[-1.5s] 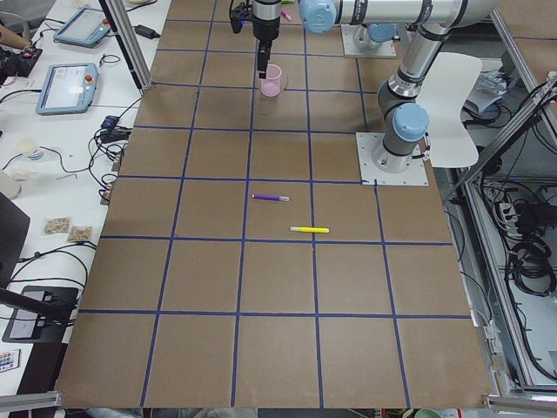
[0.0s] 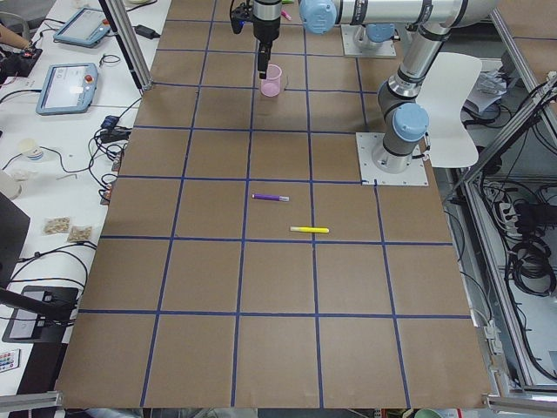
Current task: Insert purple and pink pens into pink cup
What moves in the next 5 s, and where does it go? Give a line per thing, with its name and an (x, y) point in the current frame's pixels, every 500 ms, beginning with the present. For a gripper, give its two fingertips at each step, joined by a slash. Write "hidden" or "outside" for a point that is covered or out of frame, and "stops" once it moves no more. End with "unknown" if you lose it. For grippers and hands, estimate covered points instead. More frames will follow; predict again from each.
pink pen: (283, 13) (283, 13) (283, 13) (283, 13) (283, 13) (283, 13) (283, 13) (281, 10) (279, 5) (275, 4) (261, 15)
robot's left gripper: (263, 79)/(267, 62) (264, 80)/(267, 63) (264, 82)/(267, 64) (262, 89)/(269, 71) (266, 125)/(275, 105) (269, 154)/(273, 133) (265, 177)/(268, 156) (266, 192)/(268, 172) (267, 203)/(272, 182) (268, 205)/(273, 186) (267, 205)/(270, 190)
robot's right gripper: outside outside outside outside (267, 3)/outside (271, 11)/(282, 4) (276, 12)/(285, 5) (281, 10)/(284, 8) (278, 7)/(280, 6) outside outside

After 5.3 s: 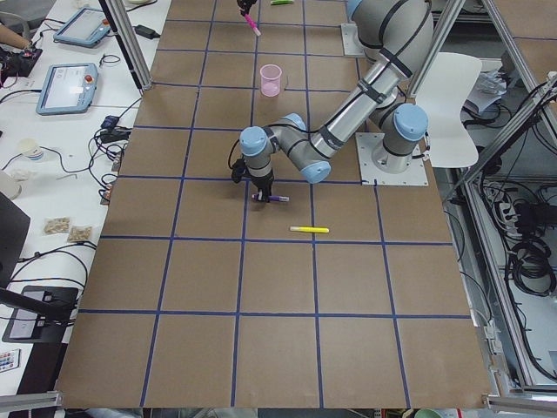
purple pen: (271, 198) (267, 197) (264, 197) (259, 186) (253, 172) (248, 150) (248, 114) (251, 78) (257, 52) (259, 47) (259, 53)
pink pen: (252, 24) (259, 37) (267, 51) (267, 58) (266, 63) (269, 75) stops
robot's left gripper: (268, 202)/(269, 195) (267, 200)/(268, 197) (262, 199)/(263, 195) (257, 192)/(258, 189) (250, 175)/(252, 171) (245, 151)/(246, 147) (244, 118)/(245, 114) (249, 79)/(250, 75) (257, 51)/(259, 48) stops
robot's right gripper: (243, 15)/(246, 13) (255, 36)/(257, 34) (262, 46)/(265, 45) (263, 52)/(266, 50) (260, 54)/(262, 52) (260, 58)/(270, 51) (254, 46)/(265, 34) (253, 18)/(261, 5) outside outside outside

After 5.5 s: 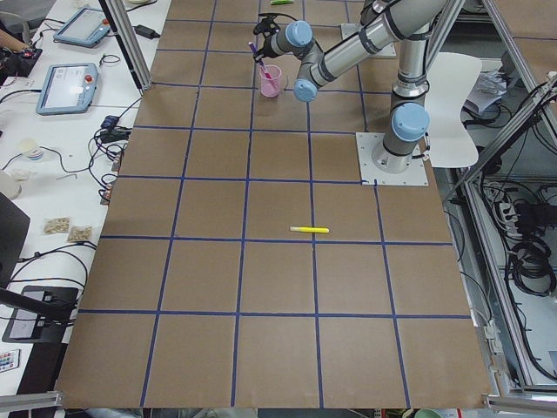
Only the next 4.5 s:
purple pen: (259, 59) (261, 62) (264, 66) (266, 70) (269, 74) stops
robot's left gripper: (256, 57)/(258, 55) (257, 61)/(260, 59) (261, 63)/(263, 60) (260, 66)/(266, 60) (254, 65)/(267, 51) (243, 57)/(254, 42) (247, 60)/(254, 41) (254, 59)/(258, 40) (263, 65)/(266, 48) (261, 63)/(264, 46)

